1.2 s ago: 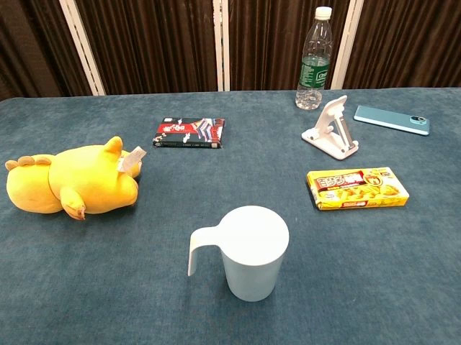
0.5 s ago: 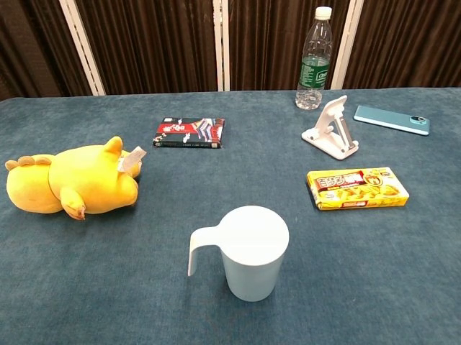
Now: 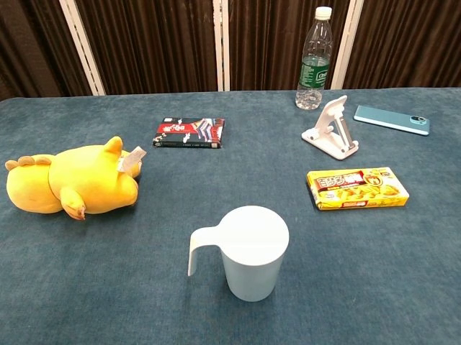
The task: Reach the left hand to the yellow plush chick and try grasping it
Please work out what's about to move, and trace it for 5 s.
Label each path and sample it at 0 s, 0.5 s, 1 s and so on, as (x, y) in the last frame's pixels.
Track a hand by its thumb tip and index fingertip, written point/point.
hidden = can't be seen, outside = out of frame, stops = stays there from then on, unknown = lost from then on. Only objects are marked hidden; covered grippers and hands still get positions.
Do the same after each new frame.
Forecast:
yellow plush chick: (75, 180) (75, 180) (75, 180) (77, 181) (79, 183) (77, 183) (69, 179) (77, 179) (85, 180) (86, 178) (70, 170)
left robot hand: outside outside (20, 149)/(71, 121) (56, 173)/(98, 143) (71, 180)/(111, 148) (74, 180)/(111, 148) (50, 175)/(86, 144) (52, 170)/(94, 140) (77, 182)/(117, 151) (77, 182)/(118, 149) (37, 170)/(77, 136)

